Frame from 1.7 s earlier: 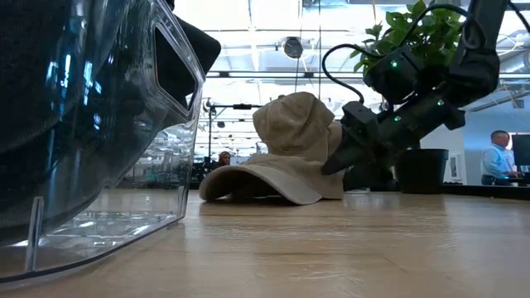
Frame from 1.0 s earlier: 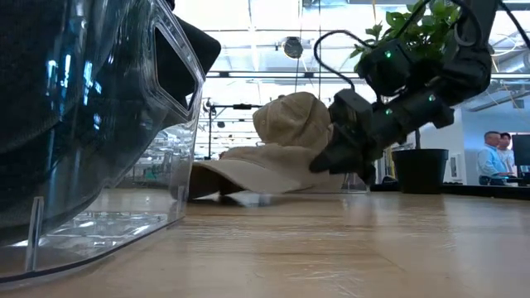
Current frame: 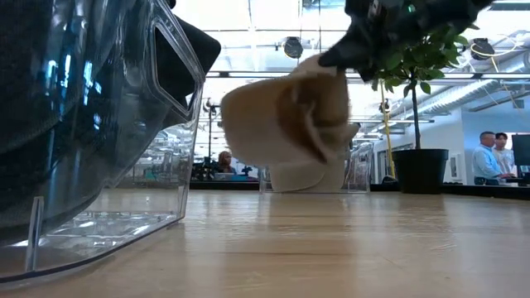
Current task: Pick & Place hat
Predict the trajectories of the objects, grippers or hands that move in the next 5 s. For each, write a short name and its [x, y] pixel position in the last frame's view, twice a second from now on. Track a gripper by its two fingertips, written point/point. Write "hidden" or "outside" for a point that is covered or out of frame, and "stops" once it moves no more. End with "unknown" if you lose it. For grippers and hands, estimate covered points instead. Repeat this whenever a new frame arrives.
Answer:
tan baseball cap: [286, 112] [277, 99] [269, 87] [260, 74] [288, 74] [296, 79] [294, 82] [288, 79] [278, 74] [263, 89] [252, 97]
robot's left gripper: [200, 51]/[200, 48] [209, 35]/[210, 31] [210, 39]/[212, 31] [210, 46]/[214, 20] [245, 44]/[243, 1] [285, 52]/[285, 15] [287, 46]/[279, 3] [278, 58]/[274, 27] [278, 27]/[276, 17] [270, 23]/[270, 21] [268, 32]/[268, 31]
robot's right gripper: [318, 65]/[318, 65] [310, 23]/[310, 23] [313, 19]/[313, 19] [294, 1]/[294, 1] [309, 5]/[309, 5] [303, 19]/[303, 19] [307, 36]/[307, 36] [304, 12]/[304, 12] [318, 35]/[318, 35] [327, 43]/[329, 50] [290, 19]/[293, 33]

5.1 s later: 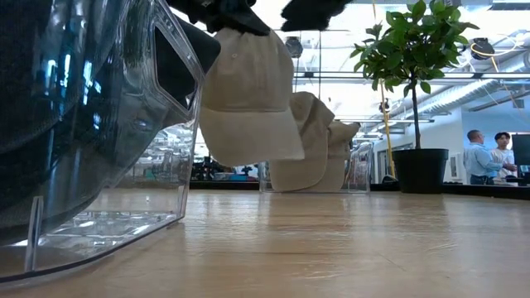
tan baseball cap: [250, 98] [247, 87] [248, 89] [262, 98] [281, 106] [300, 114] [299, 103] [298, 92] [296, 89] [294, 99] [296, 110]
robot's left gripper: [268, 32]/[268, 31] [270, 27]/[270, 26] [271, 25]/[271, 23] [272, 31]/[272, 18] [272, 51]/[278, 22] [268, 51]/[273, 40] [233, 19]/[233, 18] [220, 40]/[220, 40] [264, 70]/[264, 70] [278, 114]/[278, 114] [277, 124]/[277, 124]
robot's right gripper: [281, 18]/[281, 31] [274, 55]/[267, 63] [263, 74]/[259, 77] [286, 85]/[286, 85] [302, 87]/[302, 88] [314, 95]/[314, 95] [291, 84]/[291, 84] [300, 71]/[300, 71] [301, 78]/[301, 78] [296, 76]/[296, 76] [304, 105]/[304, 105]

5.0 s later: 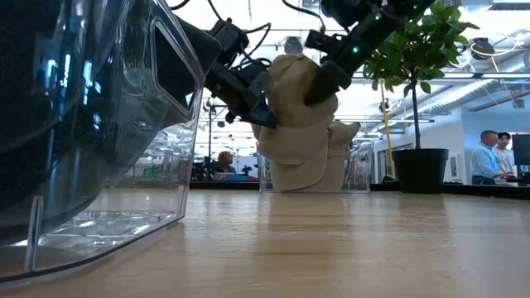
tan baseball cap: [296, 110] [296, 114] [295, 121] [294, 129] [292, 137] stops
robot's left gripper: [277, 124]/[277, 124] [277, 98]/[277, 98] [278, 81]/[278, 81] [276, 79]/[276, 79] [266, 116]/[266, 116] [268, 115]/[268, 115] [260, 113]/[268, 110] [253, 99]/[260, 95] [248, 98]/[254, 95] [214, 71]/[214, 71] [157, 87]/[157, 87]
robot's right gripper: [304, 105]/[304, 105] [300, 106]/[300, 106] [297, 114]/[297, 114] [294, 122]/[294, 122] [294, 121]/[294, 121] [301, 125]/[302, 125] [305, 111]/[309, 112] [309, 92]/[313, 94] [313, 97]/[317, 98] [334, 77]/[334, 77] [374, 121]/[374, 121]

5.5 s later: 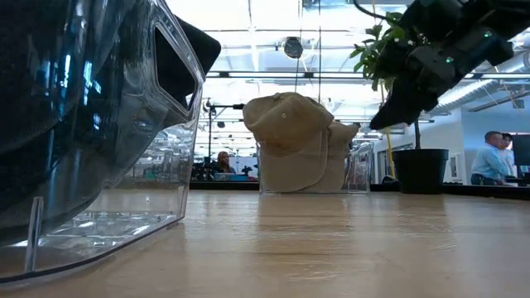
robot's left gripper: [136, 110]/[136, 110] [116, 91]/[116, 91] [120, 74]/[119, 74] [115, 71]/[114, 70] [108, 62]/[106, 61] stops
robot's right gripper: [369, 127]/[369, 127] [376, 104]/[376, 104] [375, 102]/[375, 102] [378, 89]/[378, 89] [405, 96]/[405, 96] [418, 64]/[418, 64] [426, 75]/[425, 75] stops

